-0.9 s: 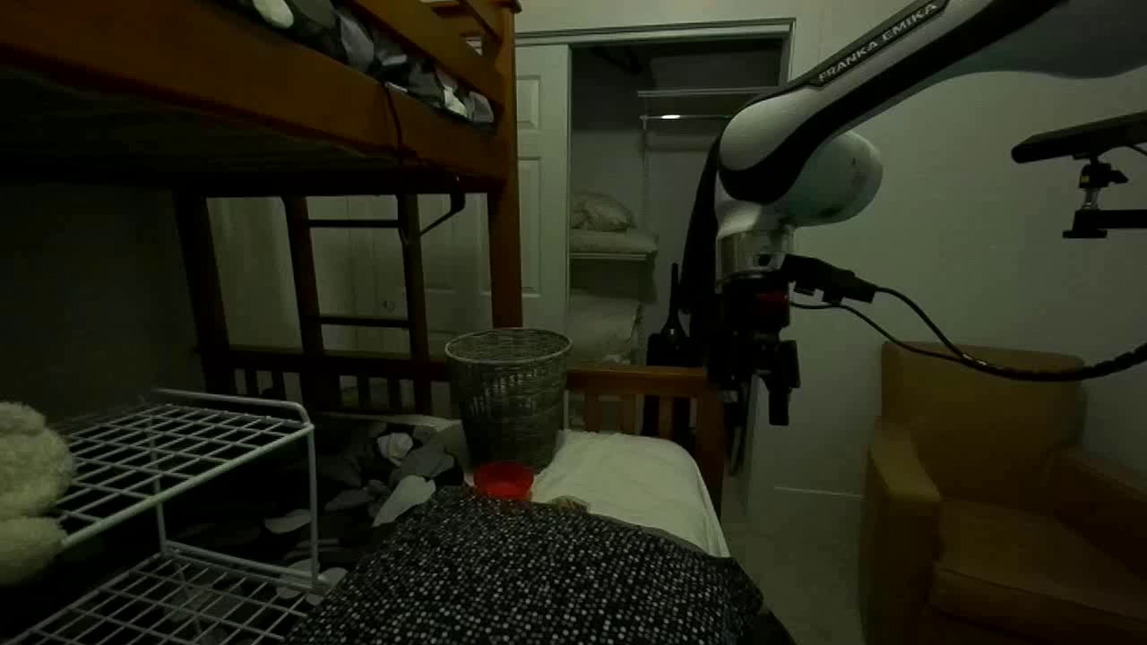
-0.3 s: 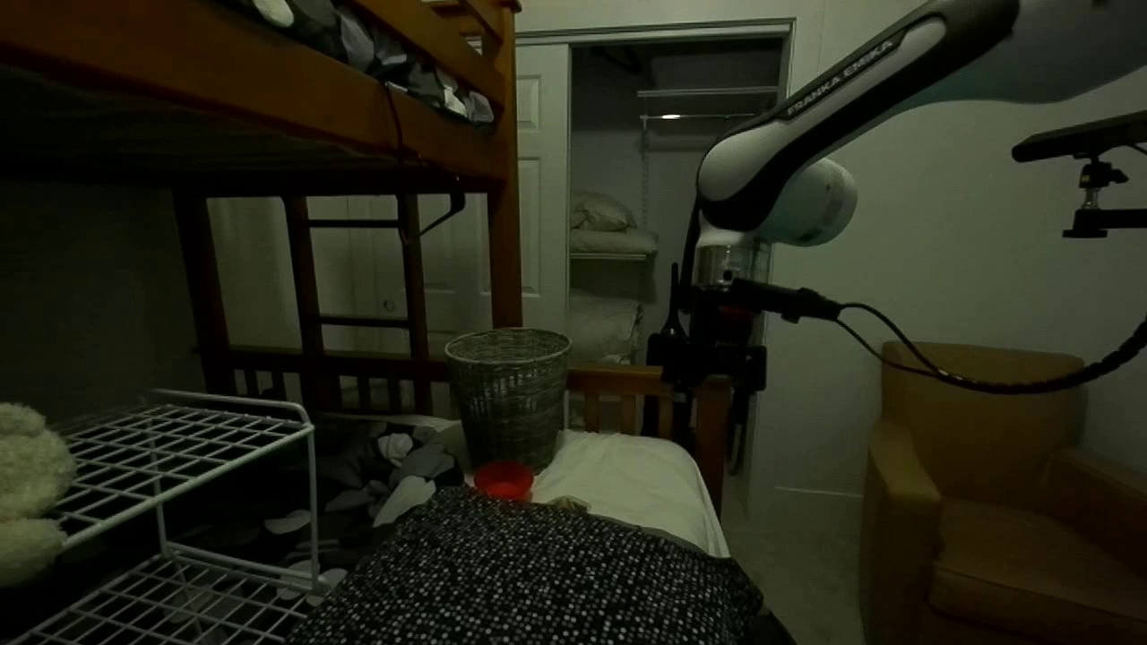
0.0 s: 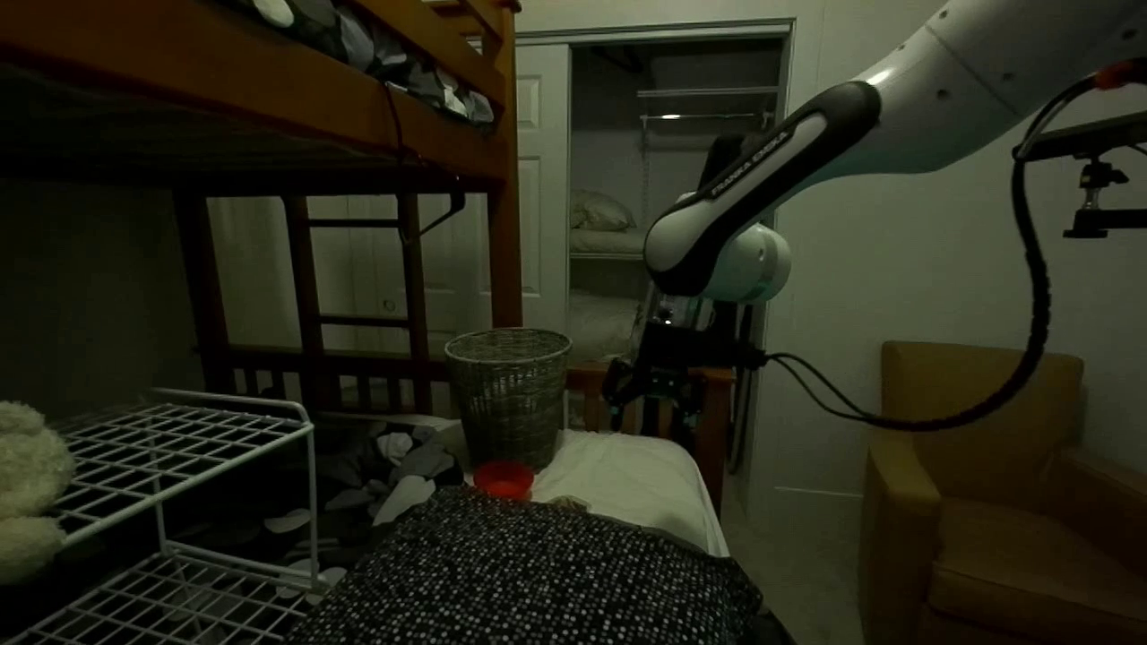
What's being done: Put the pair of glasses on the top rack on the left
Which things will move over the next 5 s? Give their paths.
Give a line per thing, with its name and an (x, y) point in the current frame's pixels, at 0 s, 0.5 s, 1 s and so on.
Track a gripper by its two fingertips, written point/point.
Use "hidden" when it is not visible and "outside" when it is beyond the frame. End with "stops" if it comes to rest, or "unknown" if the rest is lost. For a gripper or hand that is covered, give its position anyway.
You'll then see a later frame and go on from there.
glasses in clear plastic wrapper: (563, 509) (563, 509) (563, 509) (563, 509) (563, 509) (559, 510) (536, 496) (496, 439) (454, 376) (415, 339) (378, 312)
gripper: (673, 436)/(620, 430) (602, 491)/(551, 478) (594, 493)/(544, 480) (585, 512)/(534, 500) (577, 521)/(530, 510) (559, 522)/(537, 516) (538, 490)/(531, 487) (503, 435)/(497, 432) (482, 370)/(476, 364) (442, 345)/(436, 337) (411, 325)/(406, 315)

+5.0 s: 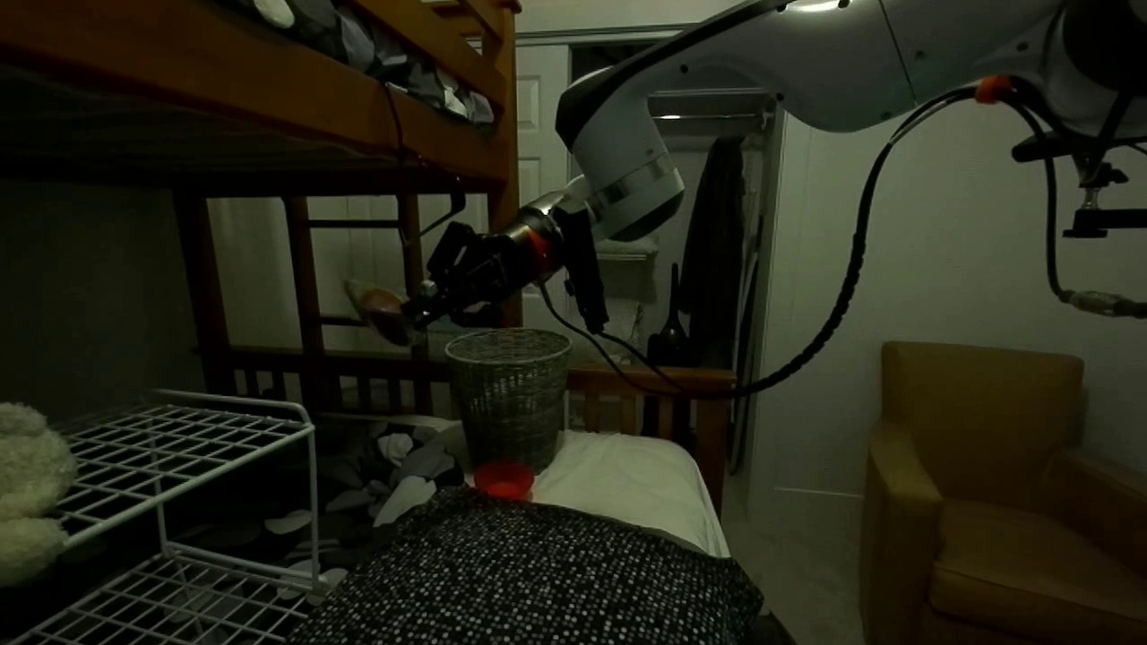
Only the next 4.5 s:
glasses in clear plastic wrapper: (378, 312) (316, 261) (215, 330) (214, 358) (212, 386) (202, 399) (201, 385) (190, 403) (179, 429) (179, 430)
gripper: (411, 325)/(406, 315) (378, 281)/(377, 268) (293, 355)/(293, 341) (260, 388)/(258, 374) (291, 394)/(288, 382) (278, 417)/(274, 407) (272, 406)/(268, 397) (269, 399)/(254, 373) (292, 356)/(252, 298) (341, 278)/(292, 218)

